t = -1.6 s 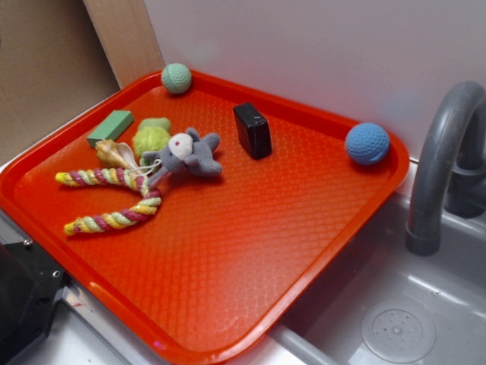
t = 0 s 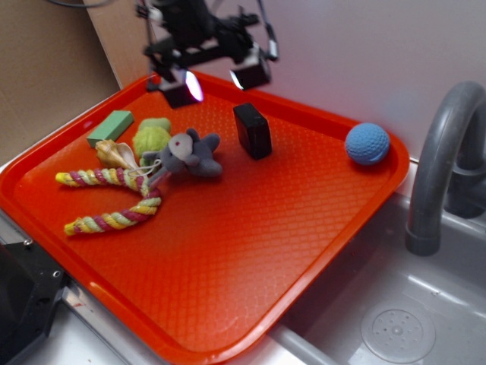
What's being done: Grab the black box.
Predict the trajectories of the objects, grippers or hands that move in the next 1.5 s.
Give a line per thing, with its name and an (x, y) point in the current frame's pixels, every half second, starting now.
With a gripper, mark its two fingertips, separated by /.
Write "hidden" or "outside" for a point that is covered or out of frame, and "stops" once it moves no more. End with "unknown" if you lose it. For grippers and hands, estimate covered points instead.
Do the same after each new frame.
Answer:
black box: (252, 131) (254, 131) (234, 99) (163, 35)
robot's right gripper: (195, 104)/(249, 89) (240, 138)/(291, 127) (236, 122)/(272, 119) (166, 31)/(197, 40)

